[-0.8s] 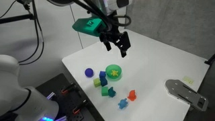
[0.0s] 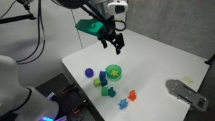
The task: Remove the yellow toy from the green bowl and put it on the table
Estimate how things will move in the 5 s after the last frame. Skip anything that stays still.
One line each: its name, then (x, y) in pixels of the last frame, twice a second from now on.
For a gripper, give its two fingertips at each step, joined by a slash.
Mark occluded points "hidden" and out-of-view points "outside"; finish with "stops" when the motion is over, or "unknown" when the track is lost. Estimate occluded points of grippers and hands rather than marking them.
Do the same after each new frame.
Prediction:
yellow star-shaped toy: (115, 73) (115, 73) (115, 73) (115, 73) (115, 73) (115, 73) (115, 73) (115, 73) (114, 73) (112, 68) (110, 63)
gripper: (118, 54)/(106, 48) (124, 59)/(113, 52) (124, 67)/(116, 59) (119, 64)/(111, 59) (117, 65)/(110, 61) (118, 69)/(111, 65) (118, 73)/(111, 69) (118, 74)/(111, 71) (117, 74)/(112, 72) (117, 72)/(113, 70) (116, 64)/(113, 63)

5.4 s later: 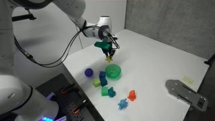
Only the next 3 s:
yellow star-shaped toy: (109, 59) (103, 60) (100, 65) (97, 72) (98, 71) stops
gripper: (111, 59)/(107, 58) (105, 59)/(101, 58) (102, 63)/(99, 62) (104, 63)/(97, 61) (109, 59)/(101, 56) (115, 54)/(106, 51) (116, 51)/(107, 47)

